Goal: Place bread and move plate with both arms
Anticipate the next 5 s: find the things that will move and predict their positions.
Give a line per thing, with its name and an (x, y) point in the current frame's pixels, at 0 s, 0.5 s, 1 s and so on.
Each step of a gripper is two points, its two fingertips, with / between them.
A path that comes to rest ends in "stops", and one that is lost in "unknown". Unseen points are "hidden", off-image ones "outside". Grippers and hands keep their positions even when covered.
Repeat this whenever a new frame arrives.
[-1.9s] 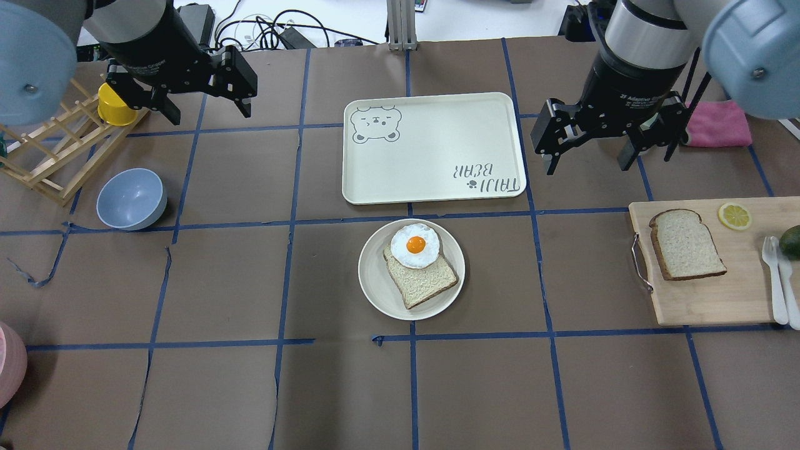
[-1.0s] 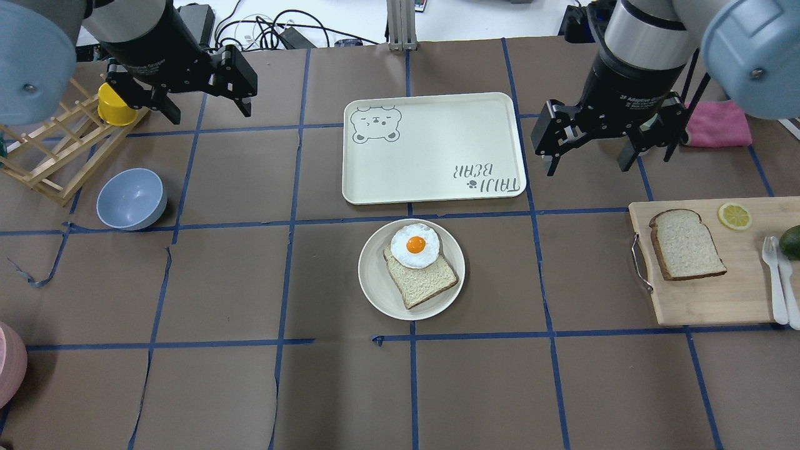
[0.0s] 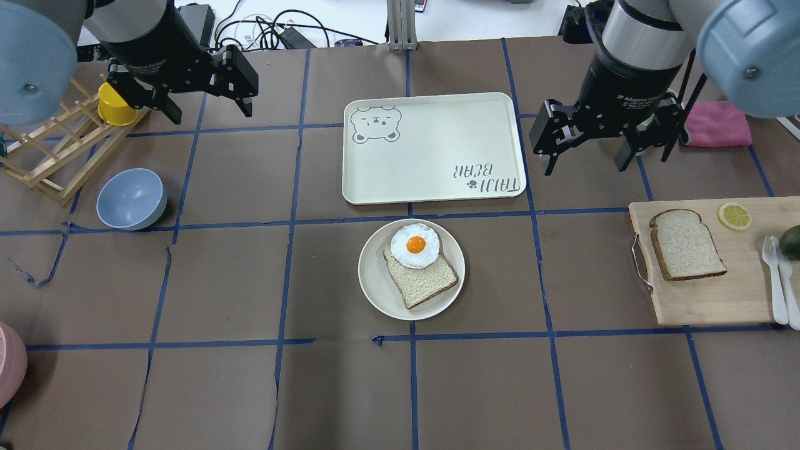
robot's right gripper: (548, 170)/(615, 166) (545, 172)/(611, 169) (547, 174)/(612, 171) (574, 166)/(640, 167) (620, 172)/(683, 177) (642, 190)/(701, 196) (655, 206)/(703, 215) (651, 213)/(697, 223) (649, 217)/(688, 225) (649, 219)/(682, 226) (649, 220)/(678, 226)

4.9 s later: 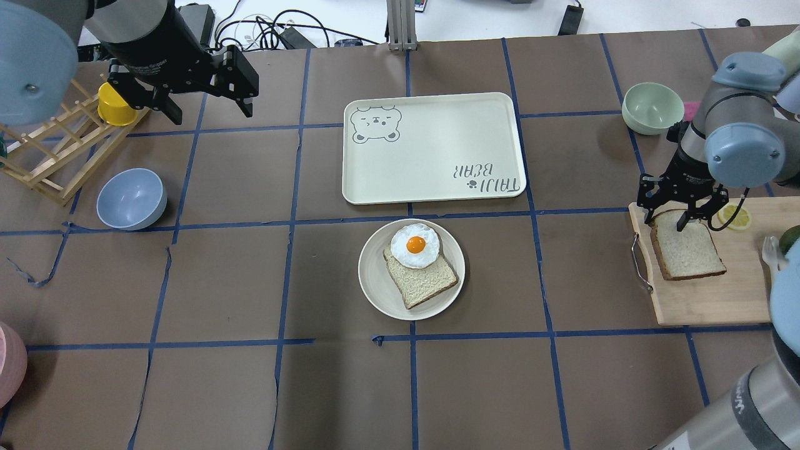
bread slice with dark crust: (686, 244) (686, 246) (687, 243) (691, 231) (688, 217) (617, 197) (529, 200) (458, 219) (435, 241) (422, 261) (425, 251)
robot's right gripper: (648, 220)/(679, 226) (658, 222)/(666, 224) (661, 217)/(667, 219) (676, 200)/(681, 201) (680, 180)/(685, 181) (621, 162)/(625, 163) (524, 165)/(528, 166) (456, 186)/(460, 188) (423, 214)/(426, 216) (418, 233)/(422, 235) (416, 222)/(420, 223)

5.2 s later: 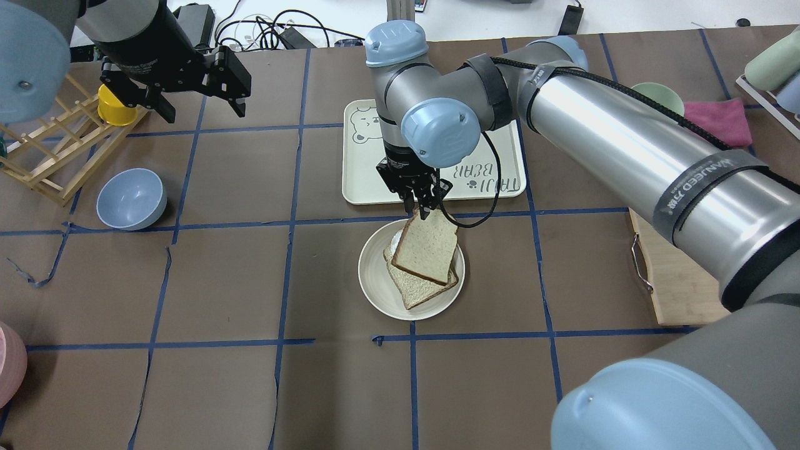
robot's left gripper: (176, 117)/(240, 111) (175, 116)/(240, 111) (175, 117)/(240, 112) (175, 117)/(240, 112) (176, 117)/(241, 112) (180, 125)/(245, 120) (181, 124)/(245, 119) (181, 124)/(246, 119) (182, 123)/(246, 118) (183, 125)/(247, 120) (206, 134)/(268, 126)
robot's right gripper: (416, 212)/(423, 215) (407, 190)/(442, 206) (424, 157)/(469, 175) (455, 129)/(508, 143) (511, 110)/(570, 119) (560, 105)/(623, 109) (579, 133)/(644, 132) (572, 142)/(638, 143) (566, 142)/(631, 144) stops

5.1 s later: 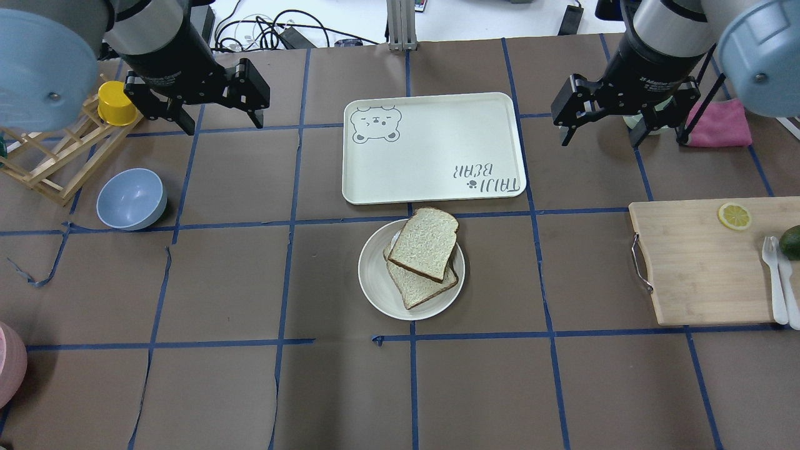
bread slice with dark crust: (424, 244) (424, 244) (424, 244) (424, 244) (424, 244) (426, 243) (428, 242) (430, 235) (433, 224) (436, 214) (434, 185)
round cream plate: (411, 269) (411, 269) (411, 269) (411, 269) (412, 269) (414, 268) (417, 268) (418, 261) (419, 250) (420, 239) (414, 211)
fried egg: (415, 245) (415, 245) (415, 245) (415, 245) (416, 245) (417, 244) (419, 244) (421, 237) (421, 226) (422, 215) (417, 188)
pale bread slice: (419, 274) (419, 274) (419, 274) (419, 274) (419, 274) (422, 273) (424, 273) (425, 266) (426, 255) (426, 244) (421, 216)
robot's left gripper: (213, 138)/(275, 129) (271, 192)/(324, 180) (313, 245)/(360, 229) (326, 270)/(369, 256) (333, 276)/(372, 263) (345, 280)/(377, 270) (356, 280)/(373, 274) (368, 277)/(370, 276) (366, 269)/(368, 268) (366, 251)/(368, 250) (352, 212)/(353, 212)

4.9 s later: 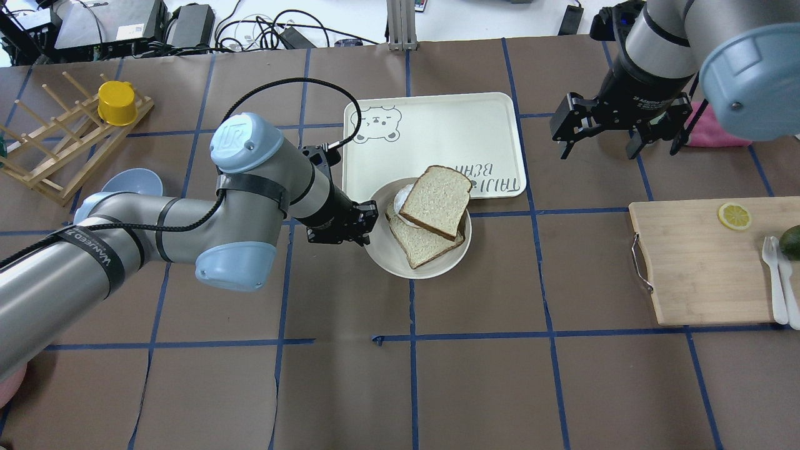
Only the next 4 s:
bread slice with dark crust: (436, 201) (425, 111) (425, 84) (430, 102) (436, 114) stops
round cream plate: (418, 228) (400, 134) (400, 102) (407, 118) (414, 133) stops
fried egg: (420, 204) (402, 113) (401, 84) (408, 102) (415, 117) stops
pale bread slice: (424, 233) (407, 142) (407, 109) (413, 124) (420, 138) stops
robot's left gripper: (356, 224)/(357, 223) (345, 149)/(347, 148) (352, 114)/(354, 113) (359, 128)/(361, 128) (370, 144)/(373, 142) (355, 134)/(379, 121) (301, 103)/(344, 89) (221, 103)/(281, 101) (185, 112)/(251, 112)

